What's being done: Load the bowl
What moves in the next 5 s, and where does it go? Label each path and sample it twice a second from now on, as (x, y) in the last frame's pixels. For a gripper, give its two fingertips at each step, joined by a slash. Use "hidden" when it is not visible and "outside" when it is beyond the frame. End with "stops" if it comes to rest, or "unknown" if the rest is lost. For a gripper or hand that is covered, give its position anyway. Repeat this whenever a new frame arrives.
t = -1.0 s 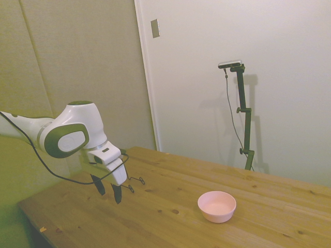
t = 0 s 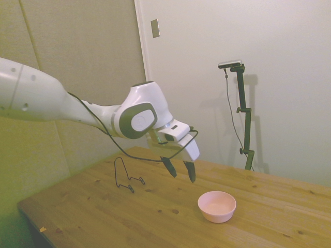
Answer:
pink bowl: (217, 207) (217, 207) (217, 207) (217, 207) (209, 205) (183, 184) (154, 168) (137, 167) (131, 165) (127, 167) (125, 168)
robot gripper: (175, 177)/(193, 182) (182, 186)/(198, 192) (189, 195)/(202, 201) (196, 205)/(207, 210) (196, 203)/(200, 206) (170, 179)/(172, 181) (141, 164)/(143, 165) (125, 161)/(126, 162) (118, 158)/(120, 159) (116, 159)/(118, 160) (114, 159)/(117, 160)

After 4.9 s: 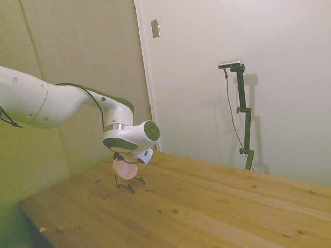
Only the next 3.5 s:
pink bowl: (125, 168) (126, 168) (126, 171) (126, 174) stops
robot gripper: (114, 159)/(117, 160) (115, 160)/(117, 161) (115, 163)/(118, 164) (116, 165)/(118, 166) (115, 166)/(119, 168) (113, 165)/(119, 170) (110, 160)/(121, 168) (103, 155)/(118, 166)

